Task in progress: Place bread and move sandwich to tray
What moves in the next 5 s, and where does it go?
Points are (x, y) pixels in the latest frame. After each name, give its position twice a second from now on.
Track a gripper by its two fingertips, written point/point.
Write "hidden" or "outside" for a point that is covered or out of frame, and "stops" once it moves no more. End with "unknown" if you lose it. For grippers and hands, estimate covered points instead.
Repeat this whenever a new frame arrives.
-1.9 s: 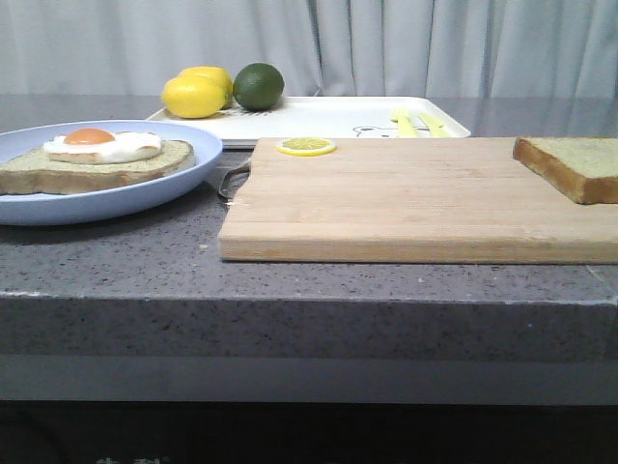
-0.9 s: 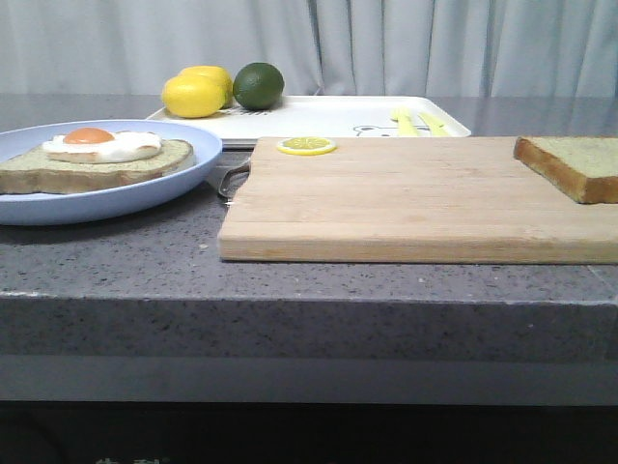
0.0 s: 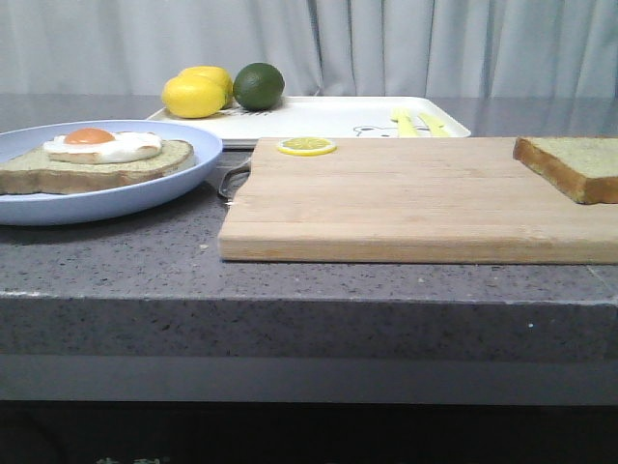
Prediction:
plain bread slice: (610, 169) (610, 169) (610, 169) (610, 169) (610, 169) (610, 169) (605, 169) (592, 145) (511, 4) (242, 15) (111, 67)
robot's right gripper: outside outside outside outside outside outside outside outside outside outside outside/(183, 19)

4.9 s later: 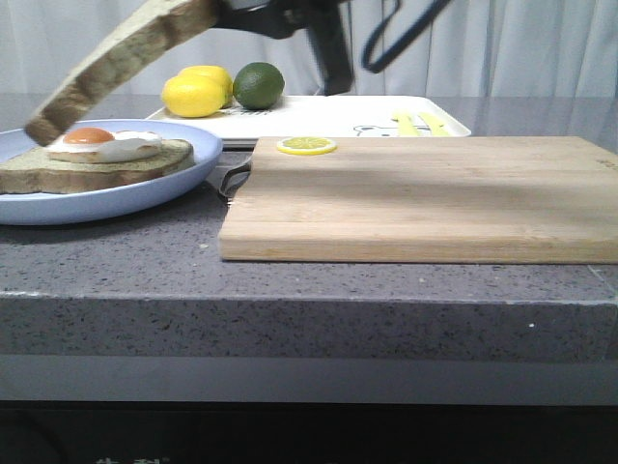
plain bread slice: (124, 64) (71, 76) (81, 97) (92, 119) (94, 124) stops
robot's right gripper: outside/(213, 15) (136, 28)/(148, 54) (139, 59)/(151, 83) (160, 27)/(194, 87) outside outside outside stops

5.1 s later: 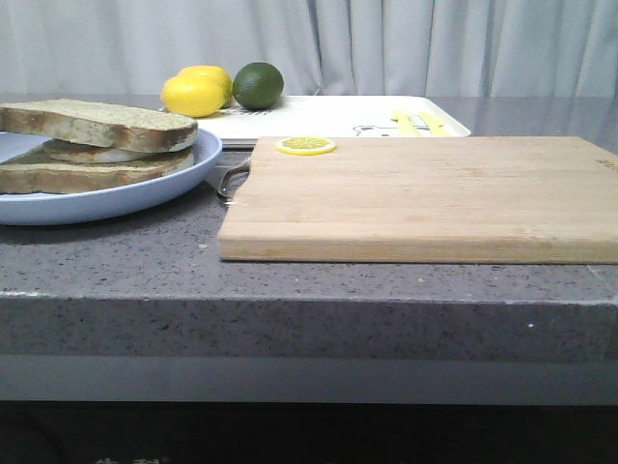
plain bread slice: (95, 125) (95, 125) (97, 127) (160, 83) (223, 39) (251, 55) (254, 82) stops
light blue plate: (82, 172) (82, 172) (84, 174) (149, 128) (214, 82) (241, 92) (242, 115) stops
bread slice with fried egg: (94, 163) (94, 163) (96, 166) (159, 121) (223, 75) (250, 85) (251, 107) stops
whole yellow lemon: (193, 97) (193, 97) (193, 97) (193, 97) (193, 97) (186, 91) (180, 86) stops
robot's left gripper: outside outside outside outside (119, 36)/(121, 34) (151, 89)/(158, 81) (144, 91)/(168, 68) outside outside outside outside

